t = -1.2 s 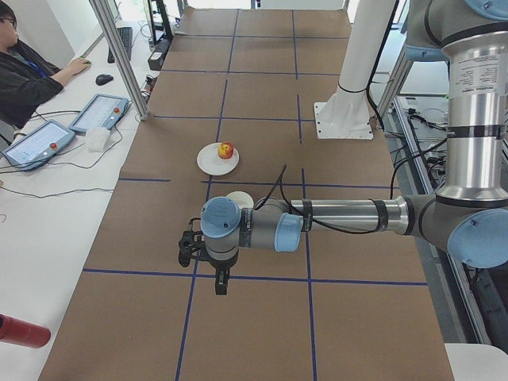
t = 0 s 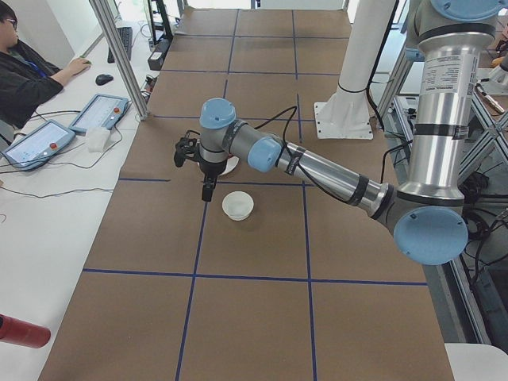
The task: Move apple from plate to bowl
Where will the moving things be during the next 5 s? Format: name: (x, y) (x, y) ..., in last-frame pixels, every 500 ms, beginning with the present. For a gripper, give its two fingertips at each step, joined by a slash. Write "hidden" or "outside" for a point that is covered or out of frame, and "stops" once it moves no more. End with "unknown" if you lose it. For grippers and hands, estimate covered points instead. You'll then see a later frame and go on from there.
red-yellow apple: hidden (226, 151) (226, 151) (226, 151) (226, 151) (226, 151) (226, 151) (227, 152) (231, 161) (235, 169) (238, 179)
black robot gripper: (206, 201)/(208, 193) (216, 173)/(217, 166) (218, 165)/(219, 158) (219, 158)/(220, 152) (221, 153)/(222, 147) (223, 155)/(223, 149) (224, 157)/(225, 150) (225, 159)/(226, 152) (230, 168)/(230, 160) (234, 177)/(234, 168) (237, 187)/(237, 178)

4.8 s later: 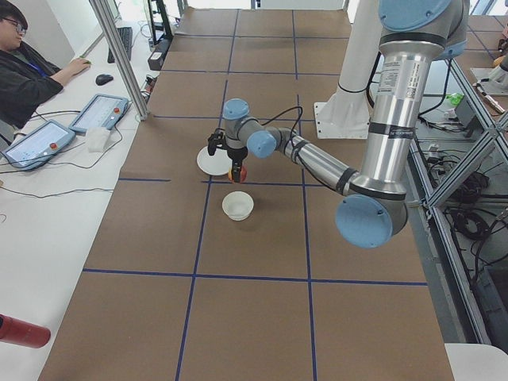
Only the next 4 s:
red-yellow apple: (237, 174) (239, 184) (241, 195) (242, 203) (244, 207) stops
black robot gripper: (237, 182)/(237, 173) (237, 192)/(237, 184) (237, 203)/(238, 194) (233, 208)/(235, 200) (226, 209)/(228, 201) (219, 233)/(222, 224) (212, 271)/(216, 260) (206, 301)/(210, 288) (209, 298)/(211, 285)

